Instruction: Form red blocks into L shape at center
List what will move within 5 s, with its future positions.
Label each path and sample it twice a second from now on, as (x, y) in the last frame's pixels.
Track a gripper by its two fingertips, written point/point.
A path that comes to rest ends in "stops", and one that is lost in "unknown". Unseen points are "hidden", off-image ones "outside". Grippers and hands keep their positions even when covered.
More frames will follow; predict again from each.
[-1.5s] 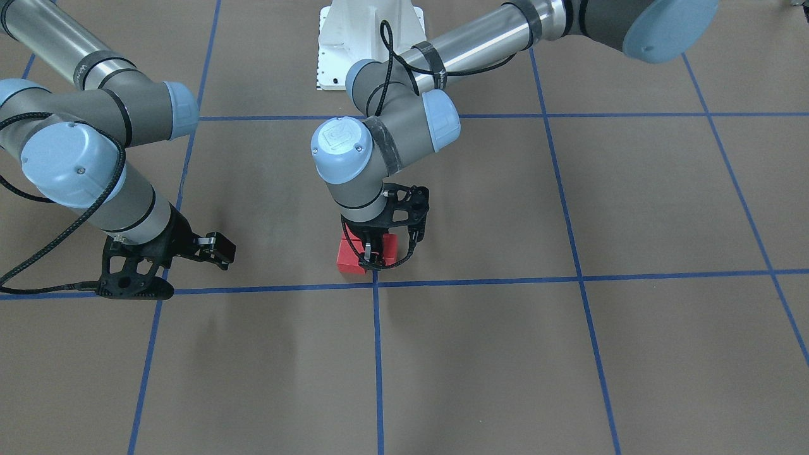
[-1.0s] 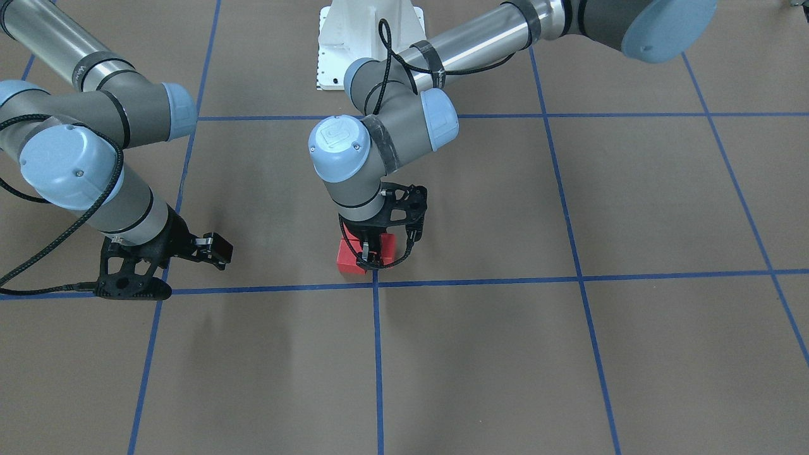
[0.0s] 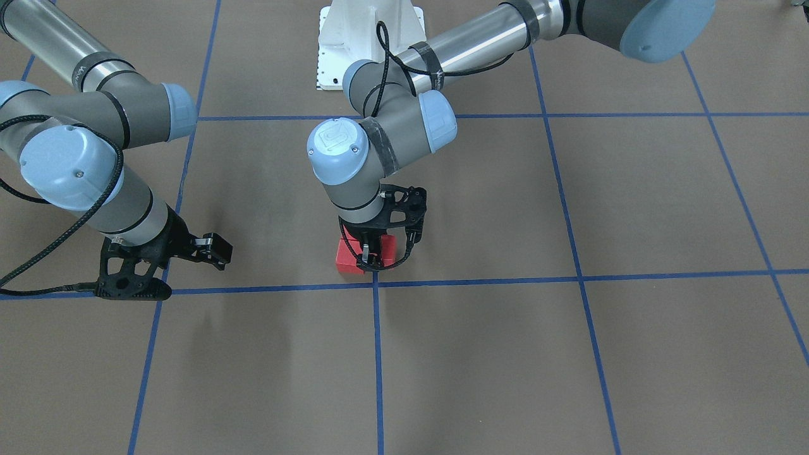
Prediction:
robot's left gripper: (383, 243)/(379, 267) (383, 243)/(378, 267) (383, 243)/(378, 267) (382, 243)/(378, 267) (382, 242)/(377, 267) (383, 232)/(375, 273) (383, 228)/(374, 270) (443, 208)/(422, 251) (601, 240)/(564, 277) (766, 257)/(715, 278) outside
robot's right gripper: (221, 265)/(169, 264) (221, 265)/(169, 264) (220, 265)/(168, 264) (219, 265)/(167, 264) (218, 265)/(167, 264) (219, 266)/(167, 265) (218, 267)/(165, 267) (194, 276)/(139, 276) (106, 292)/(43, 296) outside outside

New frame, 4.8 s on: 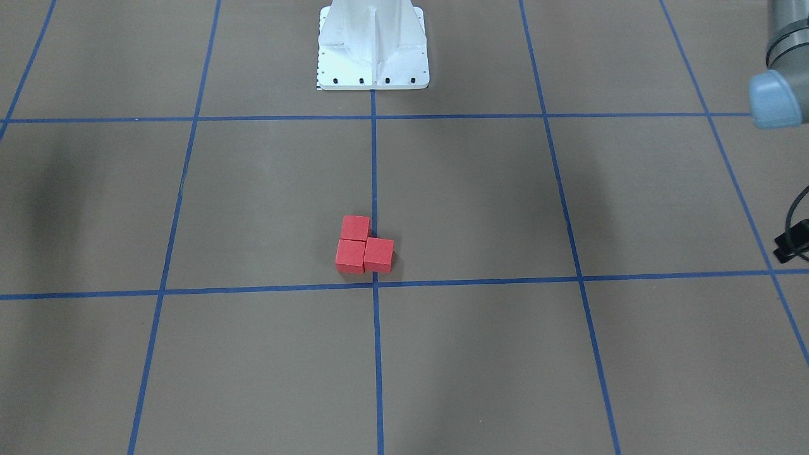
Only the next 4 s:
robot's left gripper: outside/(803, 248) outside outside outside outside outside outside stops

